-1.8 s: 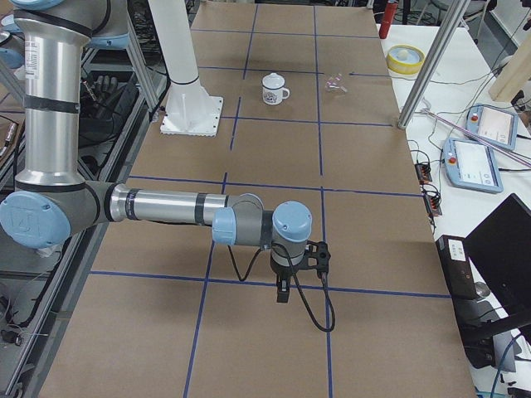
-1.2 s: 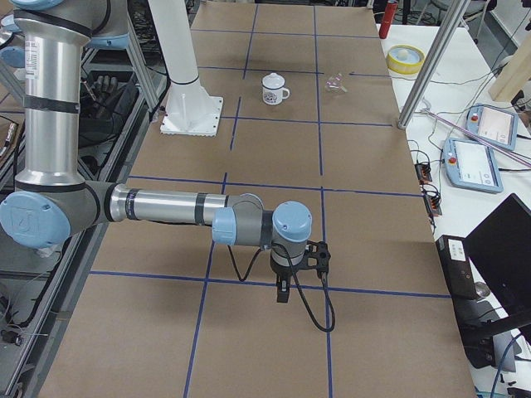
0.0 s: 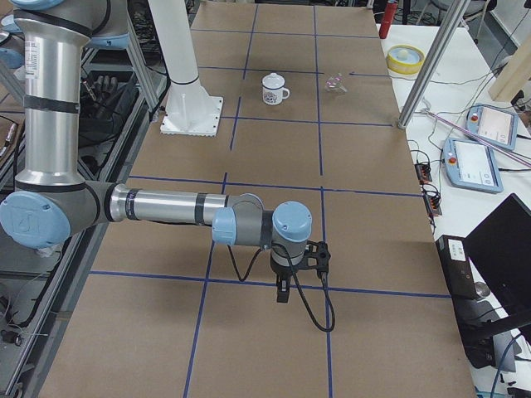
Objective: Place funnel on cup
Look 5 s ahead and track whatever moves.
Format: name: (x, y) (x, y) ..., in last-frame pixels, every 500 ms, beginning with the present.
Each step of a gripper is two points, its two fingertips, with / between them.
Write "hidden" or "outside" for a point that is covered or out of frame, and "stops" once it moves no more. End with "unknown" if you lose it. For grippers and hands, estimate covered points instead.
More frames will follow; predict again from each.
white cup lid: (273, 80) (273, 80) (273, 80) (273, 80) (273, 80) (273, 80) (273, 80) (273, 80) (273, 80) (277, 75) (284, 65)
robot's left gripper: outside/(305, 3) (306, 15)/(304, 22) (298, 37)/(296, 44) (284, 52)/(283, 62) (268, 69)/(268, 79) (267, 73)/(267, 84) (268, 74)/(268, 84) (271, 75)/(271, 83) (272, 75)/(272, 83) (272, 77)/(272, 81) (282, 65)/(282, 68)

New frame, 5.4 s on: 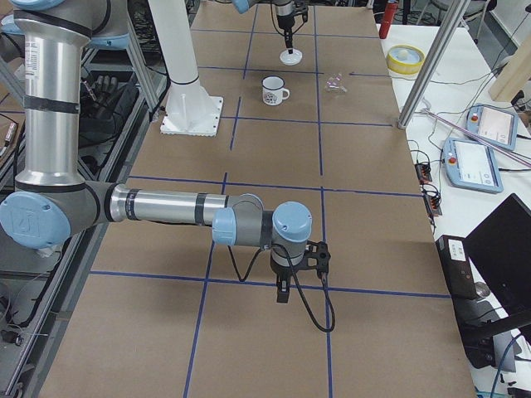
white cup lid: (290, 56) (291, 64) (292, 72) (293, 77) stops
clear glass funnel: (335, 84) (335, 84) (335, 84) (335, 84) (335, 84) (335, 84) (335, 84) (335, 84) (333, 81) (328, 76) (312, 65)
robot's left gripper: (289, 53)/(289, 57) (292, 61)/(292, 65) (294, 68)/(293, 73) (295, 64)/(294, 73) (307, 63)/(315, 69) (325, 74)/(338, 72) (331, 79)/(344, 77) (330, 84)/(342, 82) (336, 83)/(338, 82) (334, 70)/(335, 69) (317, 52)/(318, 52)

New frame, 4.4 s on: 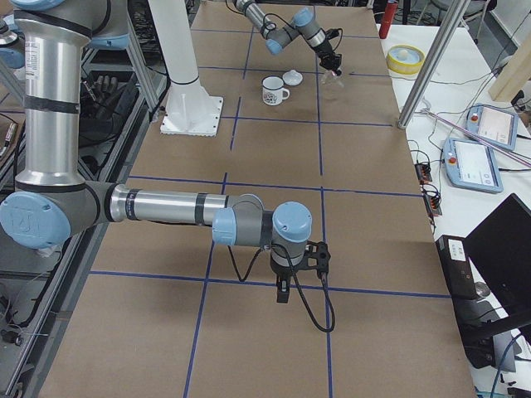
clear glass funnel: (331, 78) (315, 67) (300, 56) (289, 57) (281, 65) (273, 73) (272, 78) stops
robot's left gripper: (336, 74)/(337, 74) (321, 55)/(322, 55) (301, 54)/(301, 55) (282, 64)/(282, 64) (272, 76)/(272, 76) (272, 84)/(272, 84) (275, 80)/(277, 87) (282, 72)/(285, 81) (305, 50)/(306, 59) (318, 16)/(315, 25) outside/(305, 5)

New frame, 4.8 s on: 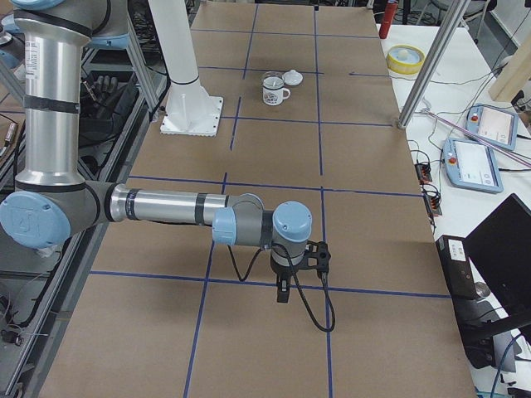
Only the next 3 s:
robot's left gripper: (314, 1)/(311, 10) outside/(298, 2) outside/(295, 2) stops

